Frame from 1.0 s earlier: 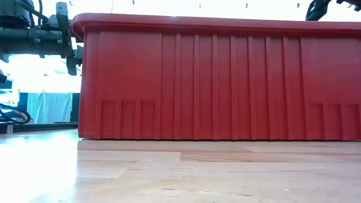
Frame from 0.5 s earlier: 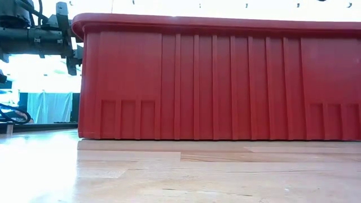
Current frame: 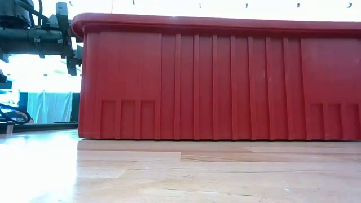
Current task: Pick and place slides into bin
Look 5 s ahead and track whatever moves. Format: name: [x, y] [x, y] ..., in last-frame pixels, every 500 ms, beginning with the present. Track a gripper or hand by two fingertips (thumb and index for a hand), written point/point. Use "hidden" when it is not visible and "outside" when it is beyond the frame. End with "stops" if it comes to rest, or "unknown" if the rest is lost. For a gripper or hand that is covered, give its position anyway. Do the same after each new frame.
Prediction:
red plastic bin: [230, 80] [230, 80] [230, 80] [218, 79] [210, 79] stops
right gripper: outside outside outside outside [309, 21]/[310, 23] [297, 11]/[301, 21] [291, 7]/[290, 19] [292, 10]/[285, 19] stops
human hand: outside outside outside [161, 33]/[152, 25] [147, 45]/[141, 29] [146, 45]/[140, 29] [146, 45]/[140, 29] [145, 45]/[139, 29] outside outside outside

